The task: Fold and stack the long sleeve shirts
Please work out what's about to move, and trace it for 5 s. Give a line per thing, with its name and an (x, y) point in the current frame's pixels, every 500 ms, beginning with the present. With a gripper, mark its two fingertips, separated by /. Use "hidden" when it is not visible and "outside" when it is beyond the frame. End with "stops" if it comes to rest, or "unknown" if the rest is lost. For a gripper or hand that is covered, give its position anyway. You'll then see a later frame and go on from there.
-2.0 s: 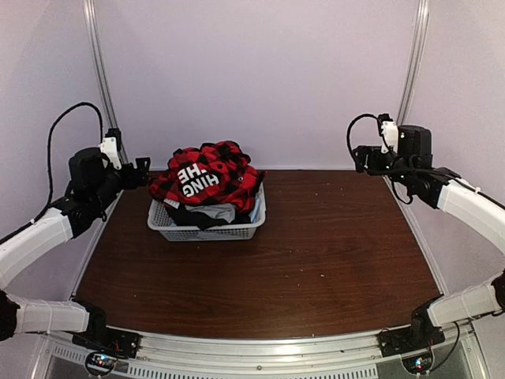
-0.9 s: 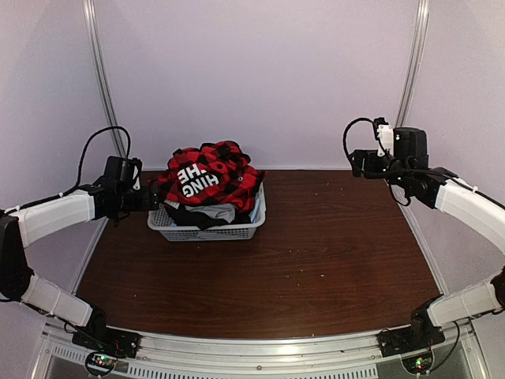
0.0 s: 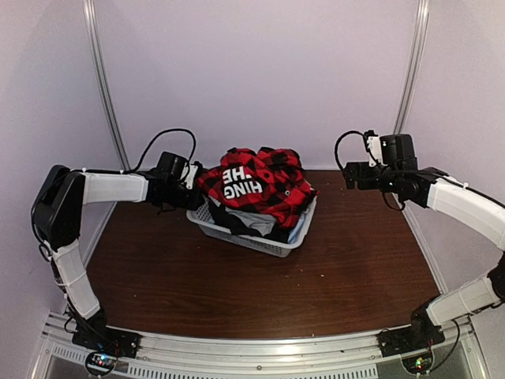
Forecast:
white laundry basket with clothes: (254, 216) (287, 231) (287, 231) (289, 221) (346, 198) (373, 198) (380, 197) stops
red and black plaid shirt: (260, 184) (299, 205) (299, 205) (298, 196) (356, 175) (381, 176) (387, 175) (388, 176) (335, 171) (270, 171) (251, 220)
robot's left gripper: (200, 202)/(204, 203) (228, 179)/(241, 187) (205, 163)/(225, 172) (197, 184)/(217, 193) (193, 185)/(213, 192) (193, 186)/(213, 193) (192, 188)/(213, 195) (190, 188)/(211, 195) (185, 182)/(207, 188) (159, 167)/(184, 170) (143, 169)/(170, 170)
robot's right gripper: (343, 172)/(372, 171) (346, 187)/(374, 184) (342, 216)/(365, 213) (338, 215)/(346, 215) (383, 209)/(387, 210) (410, 211)/(420, 215) (419, 189)/(441, 197) (395, 156)/(420, 164) (364, 149)/(365, 149) (275, 87)/(276, 87) (274, 156)/(284, 155)

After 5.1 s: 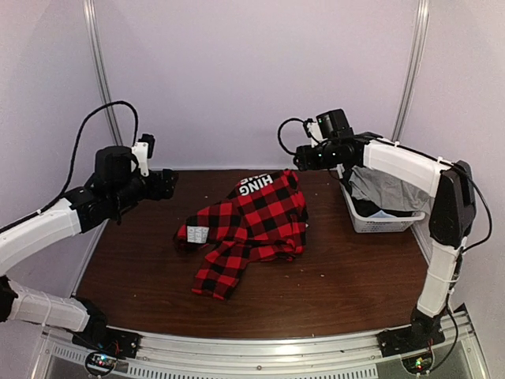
red and black plaid shirt: (248, 227) (248, 227) (248, 229) (257, 232) (264, 245) (264, 251) (264, 252) (280, 244) (308, 229) (317, 225) (310, 229)
robot's left gripper: (151, 173)/(177, 176) (177, 204)/(200, 211) (185, 220)/(206, 227) (212, 222)/(213, 223) (293, 257)/(294, 258) (274, 237)/(284, 257) (206, 214)/(225, 224) (196, 210)/(220, 221) (239, 212)/(258, 227) (267, 225)/(285, 245) (260, 225)/(260, 225)
robot's right gripper: (293, 161)/(310, 160) (272, 208)/(294, 197) (273, 229)/(295, 217) (278, 231)/(300, 220) (316, 190)/(339, 188) (298, 228)/(319, 222) (268, 244)/(283, 238) (295, 199)/(295, 199) (336, 130)/(337, 130) (357, 131)/(358, 131) (358, 146)/(358, 146)

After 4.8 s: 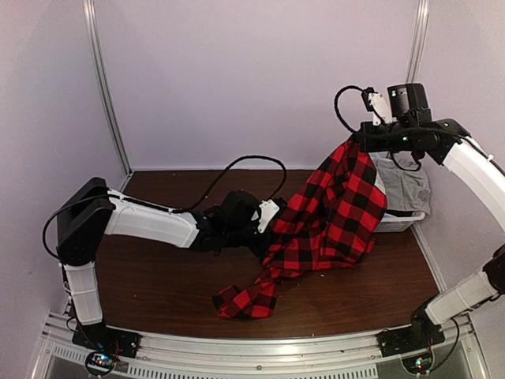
red and black plaid shirt: (319, 225) (300, 234) (289, 239) stops
robot's left gripper: (273, 232)/(277, 236) (230, 202)/(238, 206) (233, 213)/(251, 225) (246, 219)/(261, 231) (241, 224)/(255, 236) (245, 230)/(250, 235) (247, 232)/(248, 232) (245, 225)/(254, 233) (242, 229)/(255, 241) (244, 232)/(248, 237) (247, 231)/(248, 232)
robot's right gripper: (357, 136)/(357, 136) (343, 177)/(343, 177) (328, 177)/(328, 177) (331, 168)/(332, 168) (333, 167)/(333, 167) (333, 168)/(333, 168) (334, 173)/(335, 173) (335, 172)/(335, 172) (335, 174)/(335, 174) stops

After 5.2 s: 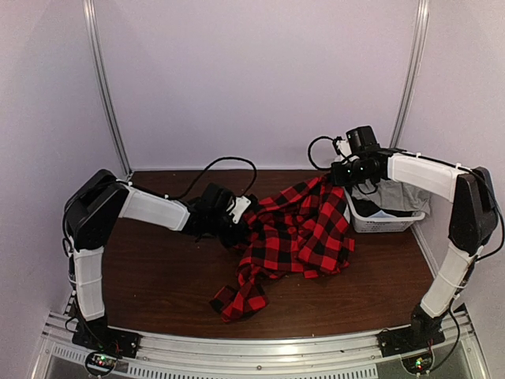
red and black plaid shirt: (290, 238) (290, 239) (290, 239) (289, 240) (289, 240) (288, 240) (288, 240) (288, 240) (287, 238) (284, 229) (276, 223)
robot's left gripper: (247, 231)/(250, 233) (249, 230)/(253, 233) (249, 230)/(251, 231) (249, 228)/(251, 229) (248, 225)/(251, 227) (248, 222)/(250, 223) (247, 219)/(249, 220) (247, 217)/(249, 218) (243, 212)/(244, 213) (223, 184)/(223, 184) (203, 168)/(203, 168)
robot's right gripper: (334, 177)/(334, 177) (334, 180)/(334, 180) (334, 180)/(334, 180) (334, 182)/(335, 182) (334, 182)/(335, 182) (334, 183)/(335, 183) (335, 182)/(335, 182) (335, 182)/(336, 182) (336, 181)/(336, 181) (343, 162)/(344, 162) (343, 166)/(343, 165)

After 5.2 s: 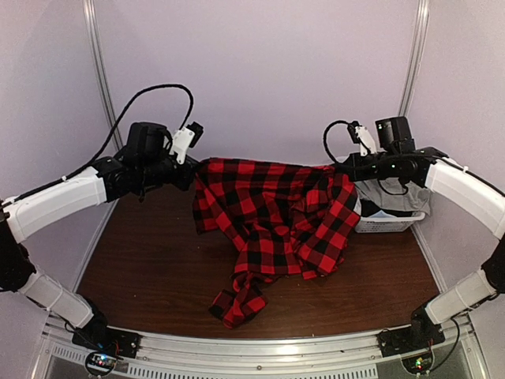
red and black plaid shirt: (273, 222) (265, 220) (268, 213) (271, 200) (271, 186) (266, 180) (260, 188) (253, 208) (244, 234) (234, 239) (231, 239)
robot's left gripper: (199, 165)/(199, 166) (189, 162)/(190, 162) (178, 151)/(178, 152) (164, 95)/(164, 96) (161, 70)/(161, 70) (130, 93)/(131, 94) (107, 82)/(107, 82) (159, 105)/(160, 105) (179, 178)/(179, 179) (166, 163)/(168, 163) (153, 157)/(172, 163)
robot's right gripper: (341, 167)/(342, 167) (340, 172)/(340, 172) (354, 167)/(354, 167) (368, 109)/(368, 109) (368, 86)/(369, 86) (367, 116)/(367, 116) (395, 102)/(395, 102) (348, 128)/(349, 128) (302, 179)/(304, 179) (318, 164)/(333, 158) (294, 197)/(317, 191)

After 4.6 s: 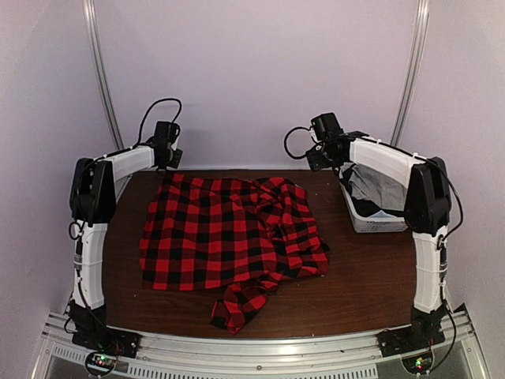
red and black plaid shirt: (231, 238) (231, 239) (231, 239) (234, 239) (242, 237) (250, 236) (249, 239) stops
robot's left gripper: (162, 155)/(173, 158) (152, 170)/(174, 174) (184, 217)/(206, 221) (192, 224)/(214, 228) (195, 231)/(216, 236) (194, 230)/(216, 236) (191, 228)/(214, 235) (185, 217)/(209, 223) (182, 225)/(206, 230) (181, 230)/(205, 235) (178, 238)/(201, 244)
robot's right gripper: (313, 163)/(332, 157) (285, 203)/(307, 197) (285, 205)/(291, 204) (321, 170)/(322, 170) (340, 137)/(340, 137) (307, 141)/(308, 141) (296, 165)/(320, 170) (286, 221)/(311, 213) (279, 244)/(298, 235) (285, 244)/(296, 238) (304, 233)/(304, 233)

